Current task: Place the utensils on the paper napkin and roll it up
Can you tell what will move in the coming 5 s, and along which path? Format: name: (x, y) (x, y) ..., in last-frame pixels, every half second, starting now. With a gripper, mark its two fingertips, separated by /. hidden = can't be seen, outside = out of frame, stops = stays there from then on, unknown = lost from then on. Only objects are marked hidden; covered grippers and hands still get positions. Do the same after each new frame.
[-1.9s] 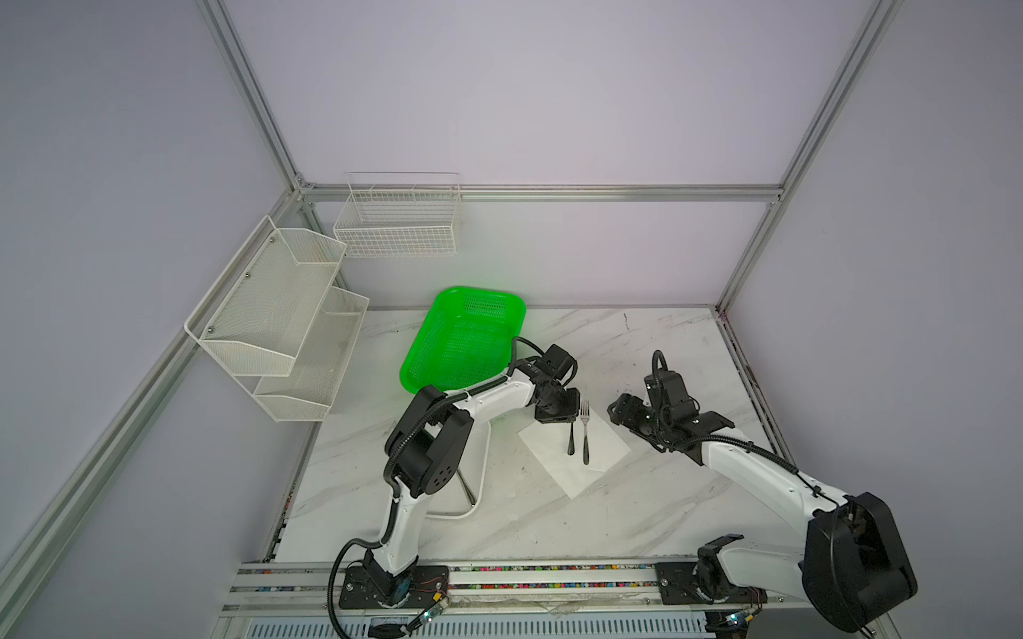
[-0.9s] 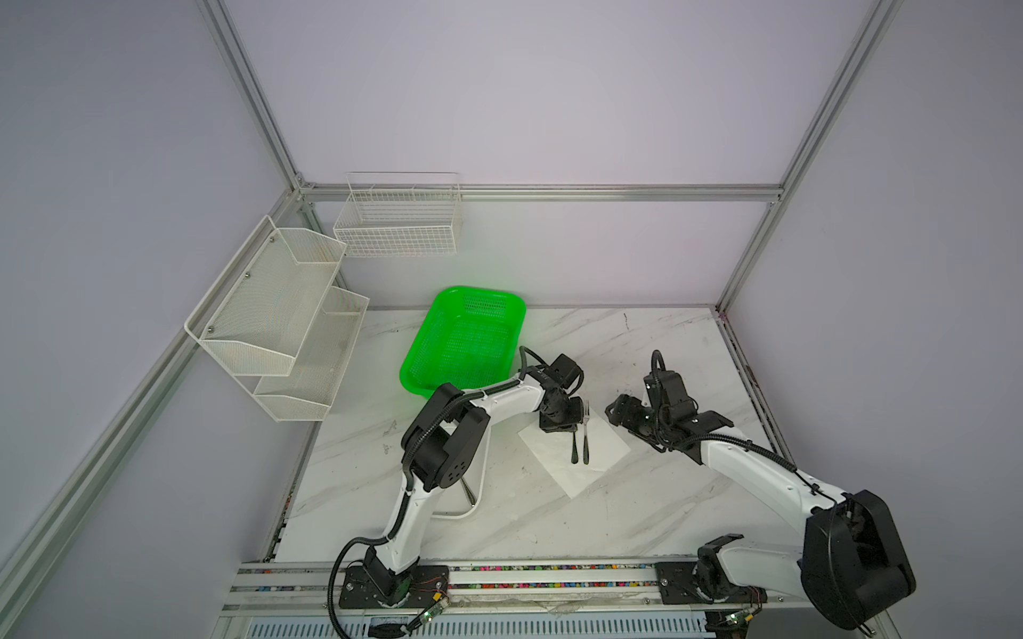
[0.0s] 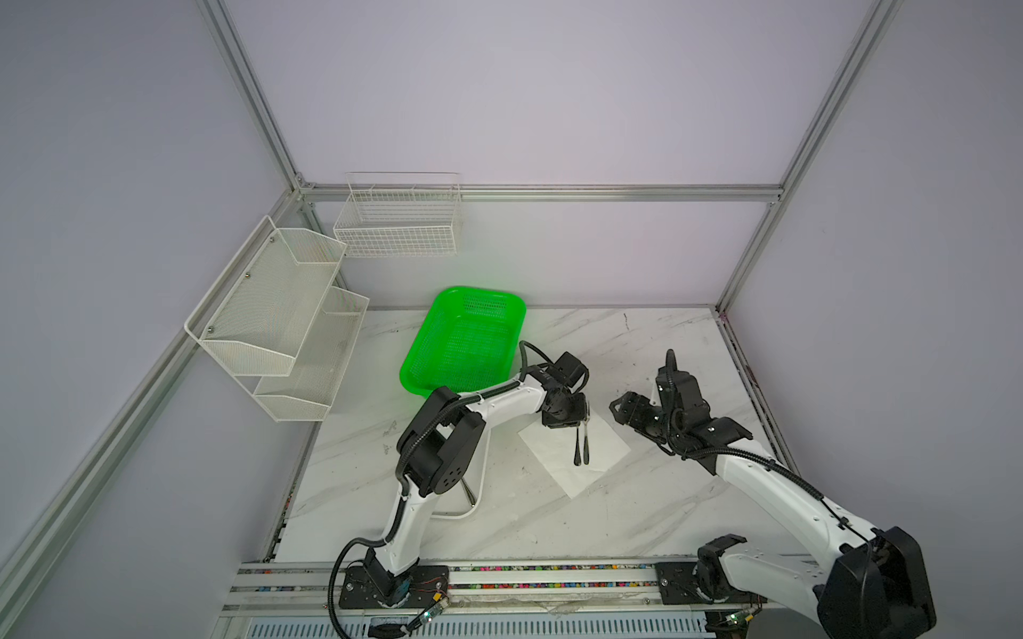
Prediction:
robot's left gripper: (576, 423)/(580, 422) (550, 411)/(553, 411) (481, 434)/(486, 432) (448, 454)/(455, 450) (448, 464)/(454, 460) (449, 467)/(456, 463) (452, 464)/(459, 460) (456, 459)/(463, 455) (453, 467)/(463, 463) stops
robot's right gripper: (611, 405)/(634, 418) (615, 375)/(627, 378) (555, 406)/(566, 407) (487, 446)/(504, 442) (482, 452)/(501, 449) (476, 452)/(495, 451) (475, 454)/(495, 452) (476, 452)/(496, 452) (481, 447)/(501, 448) (490, 443)/(510, 445) (502, 439)/(522, 441)

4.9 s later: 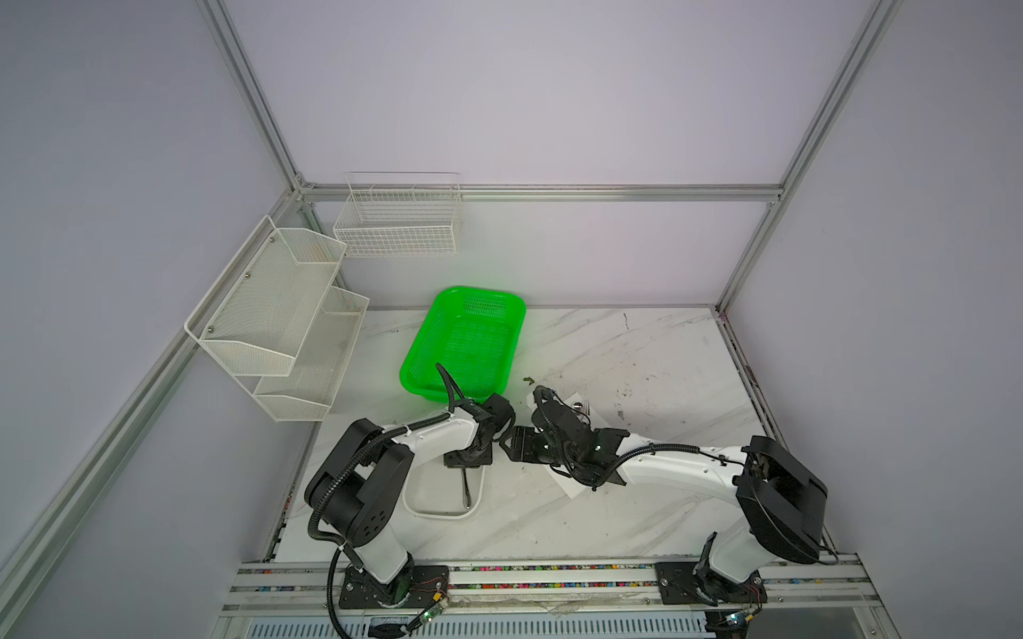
robot's left gripper: (460, 464)/(464, 464) (460, 465)/(464, 464) (461, 464)/(465, 463) (459, 466)/(468, 464) (464, 463)/(467, 462) (465, 469)/(469, 467) (465, 478)/(475, 475) (468, 480)/(471, 480) (449, 474)/(451, 473) (448, 479)/(456, 477) (454, 484)/(457, 483)

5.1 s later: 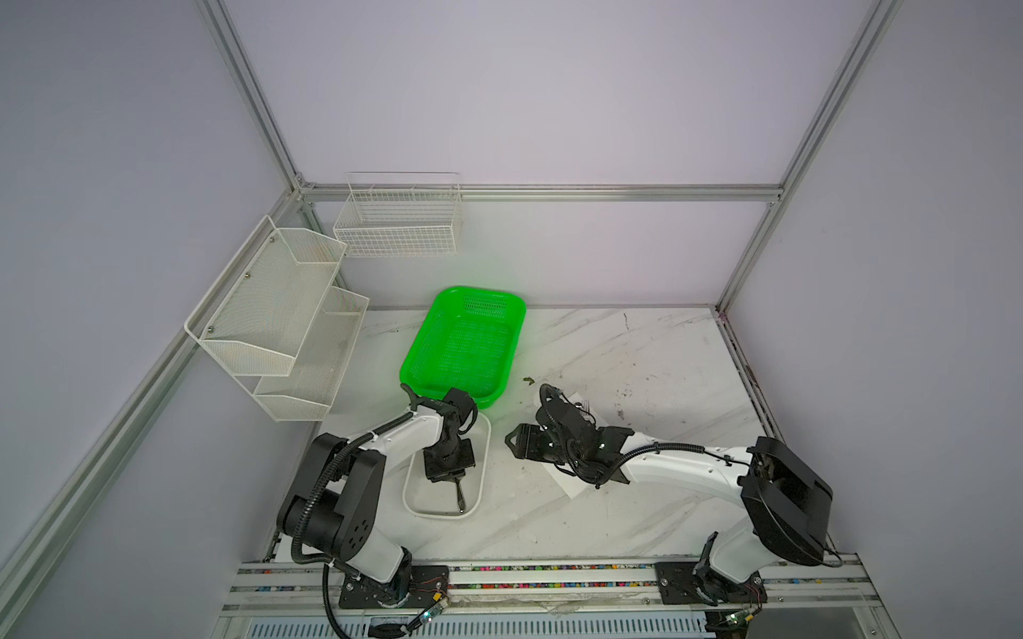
robot's left gripper: (456, 484)/(459, 483) (453, 477)/(456, 476) (445, 472)/(454, 470) (442, 467)/(451, 464) (445, 466)/(450, 464) (448, 461)/(450, 460) (445, 462)/(453, 459) (449, 461)/(457, 458) (457, 460)/(459, 459) (462, 459)/(463, 459) (453, 449)/(454, 448)

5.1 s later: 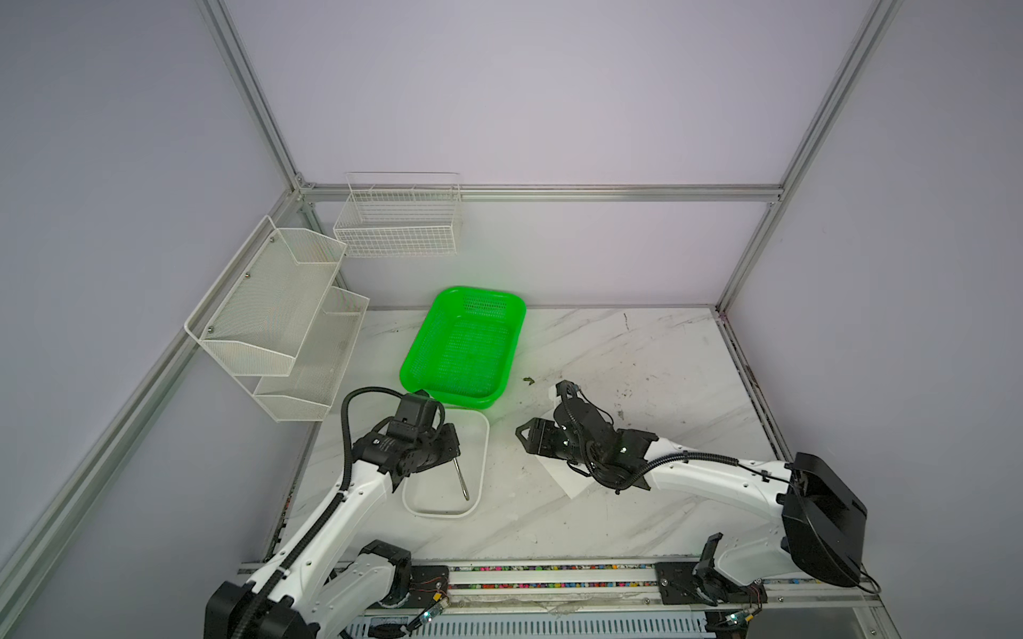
metal knife: (457, 460) (497, 433) (547, 428) (563, 428) stops
robot's left gripper: (452, 446)/(453, 446) (498, 421)/(499, 421) (549, 412)/(550, 412) (566, 415)/(566, 415) (568, 420)/(568, 420) (570, 419)/(571, 419) (567, 417)/(570, 417) (563, 409)/(568, 408) (549, 420)/(554, 420) (534, 438)/(544, 437) (541, 459)/(554, 459)
robot's right gripper: (517, 430)/(537, 434) (558, 413)/(576, 422) (584, 412)/(600, 424) (580, 425)/(597, 436) (578, 425)/(595, 436) (576, 427)/(593, 438) (575, 427)/(592, 437) (577, 424)/(594, 435) (586, 423)/(603, 434) (580, 436)/(597, 446) (568, 466)/(585, 477)

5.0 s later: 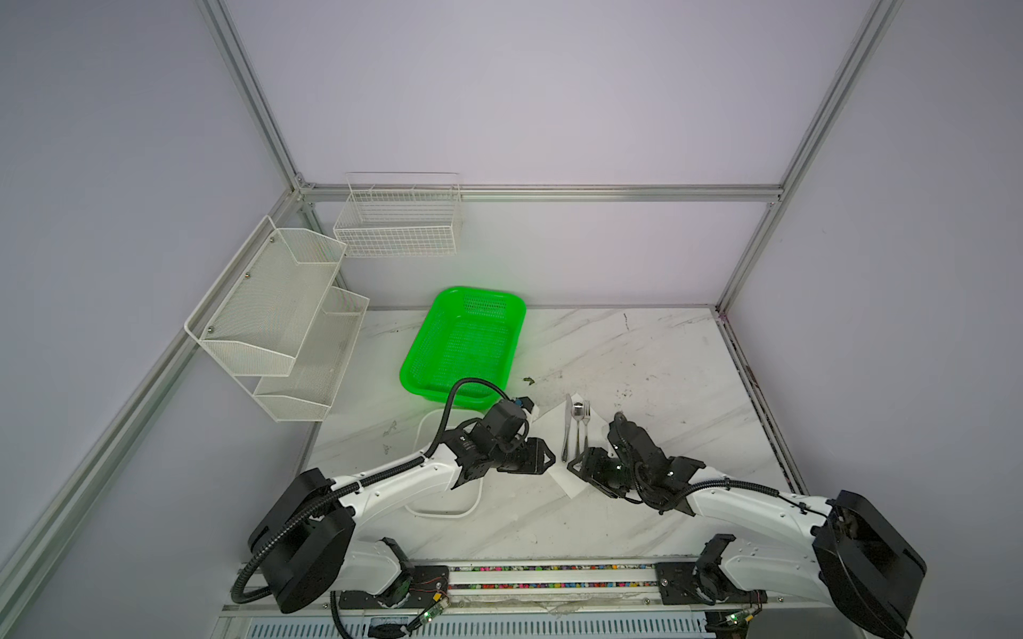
robot's left gripper: (541, 459)/(554, 459) (543, 467)/(554, 467) (546, 476)/(555, 476) (548, 464)/(557, 464) (548, 461)/(557, 460) (554, 476)/(563, 475) (562, 467)/(569, 467) (563, 463)/(570, 462) (560, 462)/(566, 461) stops
robot's right gripper: (568, 466)/(585, 477) (567, 481)/(584, 494) (565, 486)/(579, 498) (557, 473)/(571, 485) (562, 451)/(575, 464) (571, 439)/(584, 454) (573, 438)/(585, 452) (581, 455)/(590, 462) (579, 457)/(585, 460) (589, 461)/(595, 465) (591, 460)/(598, 464)

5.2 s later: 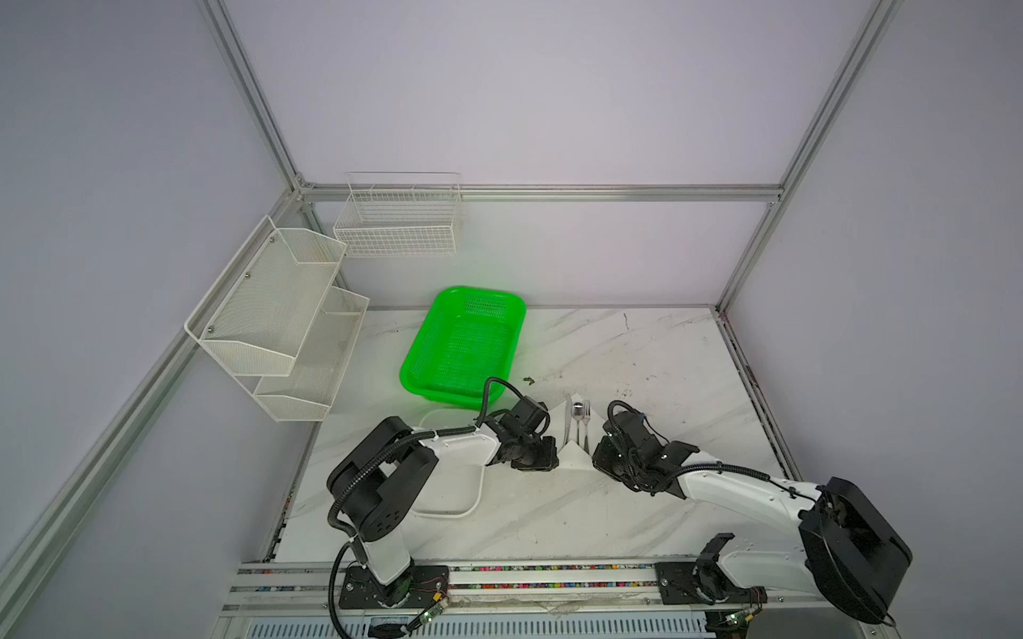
robot's left gripper: (552, 463)/(558, 463) (545, 464)/(551, 464) (556, 453)/(562, 454) (584, 454)/(590, 454) (588, 460)/(593, 461) stops
robot's right gripper: (594, 455)/(600, 460) (595, 464)/(601, 468) (594, 465)/(601, 468) (595, 464)/(602, 468) (597, 461)/(604, 465) (615, 439)/(624, 447) (621, 443)/(631, 452) (618, 436)/(629, 443) (603, 443)/(614, 451) (601, 434)/(609, 444) (602, 431)/(610, 441)

